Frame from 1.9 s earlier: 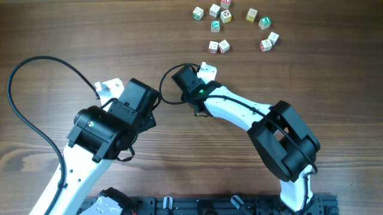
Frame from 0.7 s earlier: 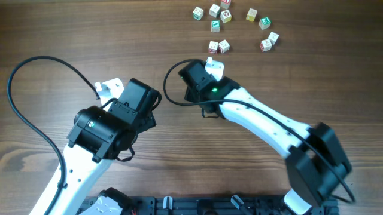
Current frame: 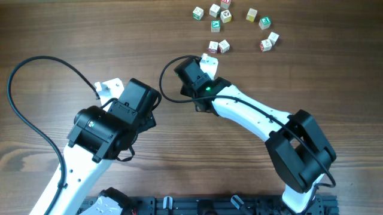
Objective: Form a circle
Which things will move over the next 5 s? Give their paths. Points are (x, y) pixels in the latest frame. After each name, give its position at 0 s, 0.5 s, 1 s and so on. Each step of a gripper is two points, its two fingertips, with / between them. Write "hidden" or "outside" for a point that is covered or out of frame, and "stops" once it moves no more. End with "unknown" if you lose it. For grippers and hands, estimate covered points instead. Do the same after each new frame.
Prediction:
robot's right gripper: (195, 83)/(195, 83) (199, 76)/(199, 76) (194, 78)/(194, 78) (187, 79)/(187, 79) (188, 82)/(188, 82) (188, 83)/(189, 83) (191, 85)/(191, 85) (190, 83)/(190, 83) (192, 83)/(192, 83) (190, 80)/(191, 80) (188, 76)/(188, 76)

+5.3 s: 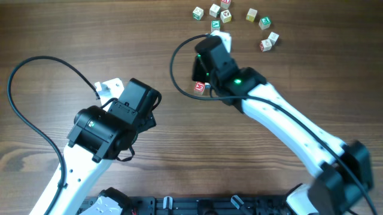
robot's left gripper: (104, 124)/(140, 112) (104, 124)/(140, 112) (104, 124)/(140, 112) (104, 124)/(140, 112) (104, 124)/(140, 113) (104, 124)/(140, 112) (104, 124)/(140, 112) (104, 124)/(140, 112) (104, 124)/(140, 113) (109, 118)/(140, 108) (87, 128)/(115, 115)
robot's right gripper: (203, 62)/(204, 62) (232, 65)/(242, 67) (237, 69)/(273, 75) (247, 64)/(285, 71) (309, 83)/(347, 89) (294, 103)/(327, 105) (280, 109)/(310, 112) stops

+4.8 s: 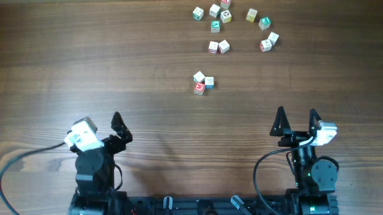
robot's left gripper: (88, 127)/(117, 114) (85, 120)/(113, 109) (90, 119)/(120, 110) (92, 118)/(122, 110) stops

